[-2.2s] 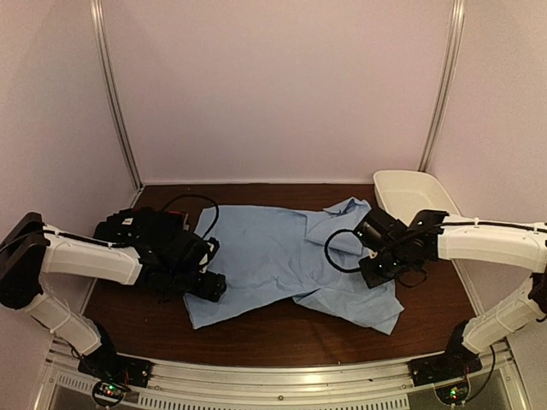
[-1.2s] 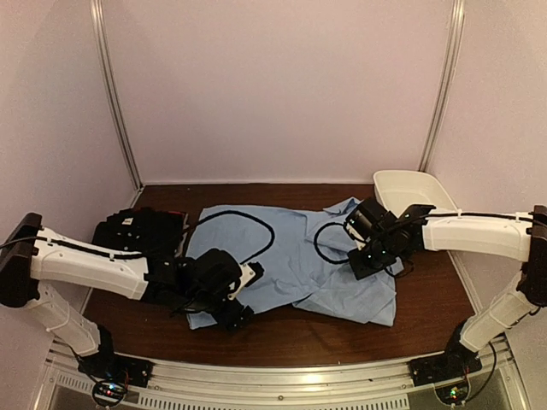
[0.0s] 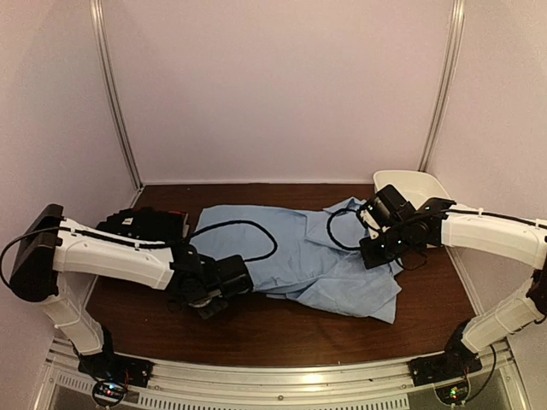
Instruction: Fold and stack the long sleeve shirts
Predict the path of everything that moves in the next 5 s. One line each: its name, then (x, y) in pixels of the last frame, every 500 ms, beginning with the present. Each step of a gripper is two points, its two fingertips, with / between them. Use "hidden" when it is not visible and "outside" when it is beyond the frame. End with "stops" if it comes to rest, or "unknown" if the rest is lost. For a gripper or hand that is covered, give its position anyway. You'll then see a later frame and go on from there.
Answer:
robot's left gripper: (206, 290)/(210, 296) (195, 271)/(196, 272) (199, 258)/(199, 258) (194, 256)/(199, 261) (191, 241)/(210, 257) (195, 245)/(221, 259) (194, 253)/(220, 264) (183, 270)/(210, 280) (183, 276)/(209, 283) (190, 274)/(216, 281) (199, 267)/(225, 275)
robot's right gripper: (366, 257)/(366, 257) (362, 258)/(362, 258) (359, 255)/(359, 255) (352, 253)/(364, 248) (364, 259)/(390, 255) (369, 297)/(388, 297) (373, 301)/(377, 301) (389, 300)/(389, 300) (400, 289)/(400, 289) (395, 294)/(407, 295) (370, 291)/(385, 291)

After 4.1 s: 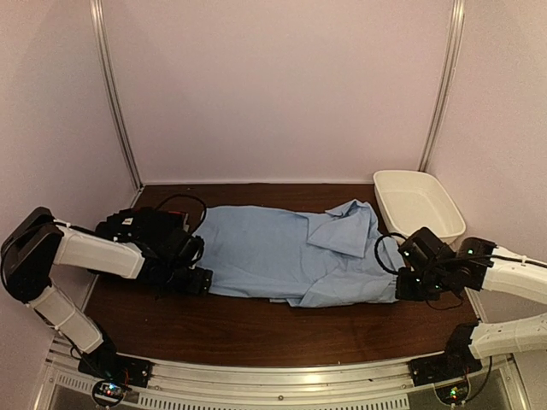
robot's left gripper: (184, 276)/(210, 283) (192, 268)/(219, 275) (198, 272)/(224, 279) (187, 256)/(217, 263) (238, 271)/(254, 292) (294, 304)/(302, 325) (305, 305)/(310, 318) (304, 310)/(307, 319) (307, 315)/(307, 315) (323, 302)/(323, 302) (325, 262)/(325, 263)
robot's right gripper: (401, 289)/(401, 289) (392, 294)/(408, 295) (358, 296)/(374, 295) (323, 309)/(343, 304) (331, 285)/(351, 283) (354, 274)/(372, 275) (354, 279)/(372, 280) (355, 281)/(373, 282) (356, 281)/(374, 282) (362, 279)/(380, 280) (367, 275)/(385, 276)

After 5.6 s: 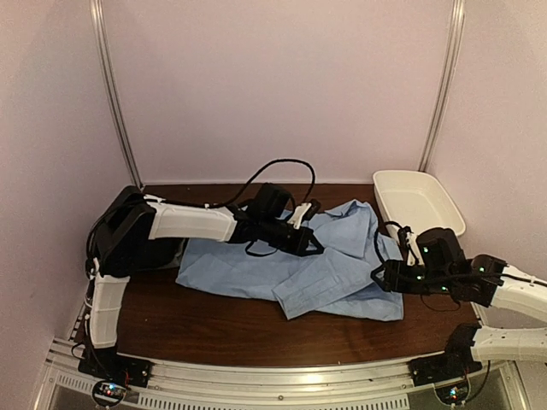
robot's left gripper: (322, 251)/(322, 251) (328, 242)/(328, 242) (329, 220)/(329, 220) (301, 224)/(313, 225) (238, 265)/(254, 270) (212, 282)/(228, 287) (210, 299)/(225, 305) (206, 313)/(224, 323) (218, 291)/(241, 303) (218, 292)/(240, 304) (216, 296)/(238, 309)
robot's right gripper: (372, 275)/(389, 277) (364, 279)/(382, 284) (362, 253)/(383, 259) (363, 248)/(384, 254) (351, 287)/(371, 291) (362, 301)/(384, 305) (377, 299)/(401, 301) (364, 280)/(388, 281) (335, 288)/(353, 286) (340, 290)/(347, 288) (346, 284)/(346, 284)

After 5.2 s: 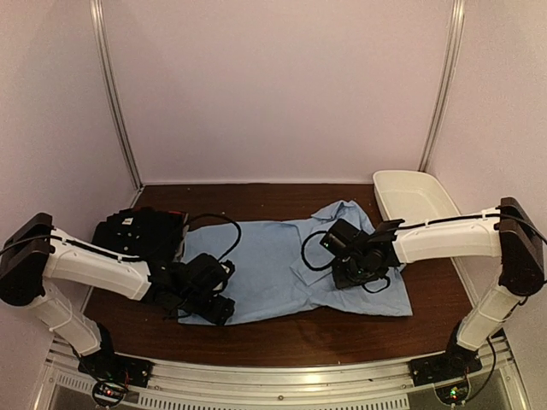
robot's left gripper: (210, 299)/(232, 311) (202, 302)/(224, 313) (201, 302)/(224, 313) (194, 302)/(217, 313) (195, 301)/(218, 312) (196, 301)/(219, 312) (197, 301)/(220, 313) (205, 301)/(227, 314) (209, 299)/(231, 311) (205, 299)/(227, 310) (202, 302)/(224, 313)
robot's right gripper: (345, 278)/(347, 277) (349, 282)/(351, 281) (349, 270)/(349, 270) (350, 271)/(354, 269) (360, 279)/(383, 272) (383, 287)/(406, 286) (395, 298)/(413, 300) (397, 306)/(411, 307) (402, 306)/(402, 306) (407, 298)/(407, 298) (415, 296)/(416, 296)

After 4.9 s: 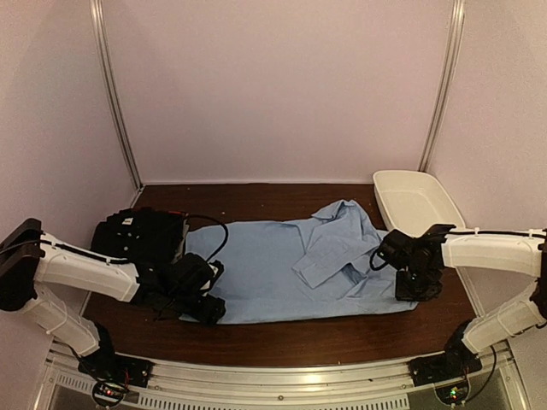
robot's left gripper: (202, 301)/(224, 312) (196, 303)/(218, 315) (196, 282)/(220, 289) (232, 266)/(253, 270) (284, 250)/(299, 252) (295, 262)/(306, 266) (296, 263)/(306, 268) (299, 260)/(309, 265) (303, 264)/(306, 266) (305, 257)/(305, 257) (307, 229)/(307, 229)
robot's right gripper: (415, 296)/(415, 296) (406, 285)/(424, 284) (376, 254)/(395, 253) (339, 254)/(358, 250) (346, 258)/(365, 255) (357, 260)/(376, 257) (357, 264)/(377, 261) (358, 268)/(377, 265) (357, 270)/(376, 267) (363, 265)/(382, 262) (357, 276)/(375, 274)

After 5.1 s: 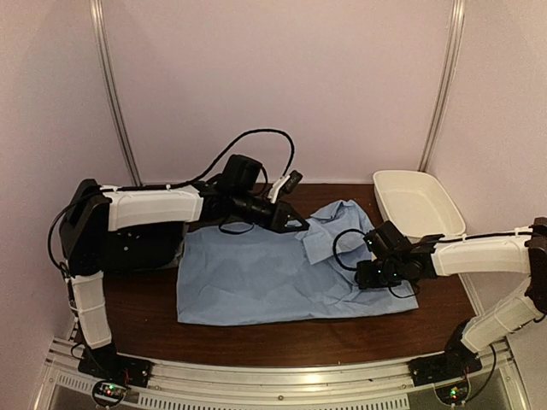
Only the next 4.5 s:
robot's left gripper: (307, 228)/(307, 228) (329, 189)/(329, 189) (342, 185)/(342, 185) (348, 181)/(348, 181) (348, 179)/(348, 179) (341, 198)/(341, 198) (315, 213)/(315, 213) (267, 272)/(267, 272) (252, 277)/(252, 277) (234, 276)/(234, 275)
robot's right gripper: (356, 278)/(373, 277) (354, 270)/(371, 274) (353, 263)/(369, 269) (350, 273)/(363, 277) (339, 280)/(353, 283) (344, 276)/(360, 281) (373, 277)/(389, 281) (375, 279)/(391, 282) (373, 280)/(390, 281) (366, 283)/(384, 282)

